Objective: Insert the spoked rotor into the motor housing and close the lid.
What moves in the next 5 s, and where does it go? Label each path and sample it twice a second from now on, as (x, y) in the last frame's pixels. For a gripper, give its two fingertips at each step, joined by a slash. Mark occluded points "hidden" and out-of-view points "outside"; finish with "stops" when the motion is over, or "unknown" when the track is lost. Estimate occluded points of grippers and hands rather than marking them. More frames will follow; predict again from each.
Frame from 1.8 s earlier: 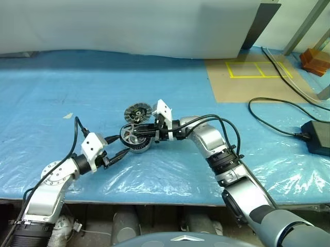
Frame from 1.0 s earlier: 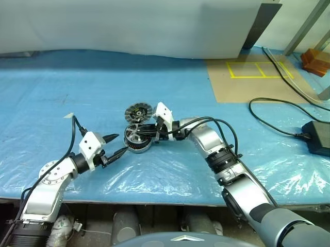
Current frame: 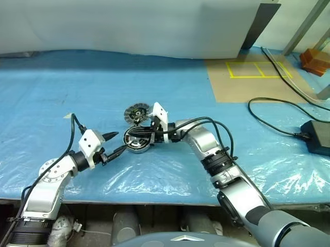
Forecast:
spoked rotor: (137, 138) (137, 138) (140, 137) (143, 136) (146, 135) (146, 136) hidden (142, 137) (141, 137) stops
round motor housing: (138, 140) (138, 140) (140, 139) (143, 138) (146, 137) (146, 138) (147, 139) (142, 139) (141, 139) stops
round metal lid: (138, 114) (138, 114) (141, 113) (145, 112) (148, 113) (151, 129) (152, 134) (148, 134) stops
left gripper: (119, 132)/(128, 145) (112, 130)/(123, 141) (112, 118)/(122, 127) (123, 96)/(131, 102) (151, 98)/(152, 100) (161, 121)/(162, 123) (156, 141)/(157, 143) (158, 108)/(158, 110) (130, 123)/(131, 125) (118, 138)/(120, 140) (121, 137)/(123, 139)
right gripper: (129, 131)/(128, 133) (130, 134)/(129, 135) (138, 128)/(137, 130) (158, 130)/(157, 132) (170, 133)/(169, 135) (174, 135)/(173, 137) (172, 135)/(171, 137) (166, 127)/(165, 130) (149, 122)/(145, 137) (146, 120)/(141, 139) (146, 123)/(140, 142)

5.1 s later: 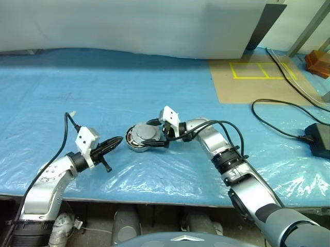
spoked rotor: (139, 137) (138, 137) hidden hidden hidden (128, 129) (137, 130) (148, 133) (145, 133) (139, 128) (136, 128)
round motor housing: (139, 139) (137, 138) (134, 134) (130, 131) (127, 130) (128, 131) (137, 132) (148, 134) (145, 136) (139, 131) (136, 131)
round metal lid: (146, 134) (142, 133) (134, 130) (130, 128) (128, 126) (133, 128) (143, 128) (154, 130) (149, 131) (143, 127) (139, 125)
left gripper: (122, 137)/(123, 138) (119, 136)/(120, 138) (115, 135)/(117, 137) (115, 136)/(116, 137) (114, 135)/(115, 136) (113, 134)/(115, 135) (113, 133)/(115, 134) (115, 131)/(117, 132) stops
right gripper: (146, 123)/(140, 143) (143, 123)/(138, 139) (136, 119)/(129, 134) (132, 118)/(124, 131) (128, 116)/(121, 130) (135, 118)/(128, 132) (144, 118)/(139, 133) (155, 120)/(151, 137) (151, 122)/(145, 134) (145, 121)/(137, 128) (141, 120)/(133, 126)

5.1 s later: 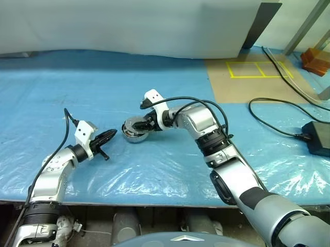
spoked rotor: (135, 128) (132, 124) (130, 135) (129, 132) (129, 125) (131, 127) (134, 136) (135, 139) hidden (138, 125) (141, 128)
round motor housing: (135, 131) (132, 126) (130, 137) (130, 134) (129, 128) (131, 130) (134, 138) (135, 140) (138, 133) (138, 128) (141, 129)
round metal lid: (138, 125) (136, 122) (137, 129) (135, 128) (134, 125) (139, 128) (143, 134) (141, 134) (135, 128) (134, 122) (140, 122)
left gripper: (115, 129)/(117, 131) (115, 129)/(117, 131) (115, 128)/(117, 129) (115, 128)/(116, 129) (115, 128)/(116, 130) (109, 124)/(111, 125) (117, 122)/(118, 123) (128, 123)/(130, 125) (127, 125)/(128, 126) stops
right gripper: (140, 119)/(132, 126) (139, 116)/(130, 123) (139, 123)/(131, 131) (137, 123)/(129, 130) (136, 120)/(127, 126) (142, 120)/(134, 129) (145, 124)/(139, 137) (143, 124)/(137, 138) (137, 120)/(129, 131) (134, 115)/(127, 123) (140, 117)/(133, 122)

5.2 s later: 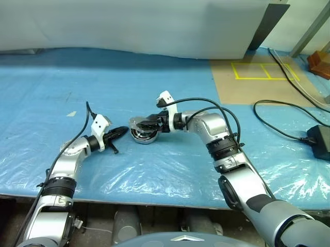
round motor housing: (144, 132) (147, 136) (150, 135) (150, 135) (150, 135) stops
round metal lid: (143, 125) (144, 129) (149, 131) (149, 131) (150, 132) (151, 132) stops
left gripper: (127, 127)/(129, 128) (127, 127)/(129, 128) (130, 129)/(131, 131) (130, 130)/(132, 132) (130, 129)/(132, 131) (134, 128)/(135, 130) (138, 128)/(139, 130) stops
right gripper: (143, 119)/(136, 125) (146, 121)/(139, 130) (151, 121)/(145, 133) (150, 122)/(145, 135) (151, 122)/(146, 137) (151, 122)/(146, 137) (151, 123)/(146, 137) (152, 123)/(145, 138) (148, 99)/(138, 117) (162, 106)/(163, 113) (161, 132)/(164, 134)

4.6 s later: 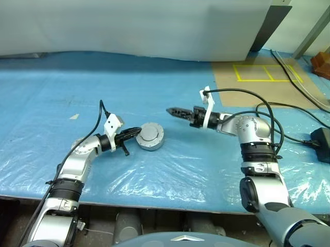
round motor housing: (151, 138) (151, 138) (151, 138) (150, 138) (147, 138) (147, 137) (146, 138) (145, 130) (144, 119) (141, 112) (141, 111)
round metal lid: (150, 134) (151, 134) (151, 134) (149, 135) (147, 136) (146, 134) (146, 135) (144, 126) (143, 115) (141, 110) (140, 109)
left gripper: (140, 128)/(142, 129) (140, 129)/(142, 130) (140, 129)/(141, 131) (139, 129)/(141, 130) (136, 130)/(138, 132) (120, 112)/(121, 114) (117, 112)/(118, 114) (106, 98)/(107, 100) (105, 106)/(104, 109) (111, 110)/(110, 114) (124, 108)/(123, 115)
right gripper: (166, 110)/(169, 113) (160, 137)/(163, 139) (155, 135)/(159, 138) (159, 134)/(161, 137) (156, 134)/(159, 137) (156, 130)/(158, 135) (156, 131)/(158, 135) (158, 121)/(159, 128) (157, 112)/(158, 119) (155, 106)/(157, 113) (154, 102)/(156, 110)

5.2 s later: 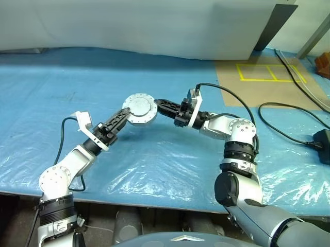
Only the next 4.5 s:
round motor housing: (141, 111) (141, 112) (140, 114) (134, 110) (120, 106) (96, 108) (90, 109) (88, 110) (84, 111) (83, 111)
round metal lid: (140, 108) (140, 110) (140, 113) (134, 109) (120, 104) (95, 105) (88, 106) (86, 107) (83, 108) (82, 108)
left gripper: (130, 108)/(128, 115) (135, 106)/(133, 115) (140, 106)/(138, 114) (135, 101)/(133, 110) (120, 97)/(118, 106) (97, 99)/(95, 108) (55, 108)/(55, 116) (76, 91)/(88, 94) (121, 109)/(134, 115) (132, 113)/(145, 121)
right gripper: (154, 101)/(156, 109) (154, 102)/(156, 110) (153, 104)/(155, 111) (153, 101)/(155, 109) (153, 98)/(155, 108) (157, 106)/(161, 113) (154, 109)/(158, 116) (164, 104)/(168, 110) (188, 111)/(180, 113) (193, 108)/(181, 111)

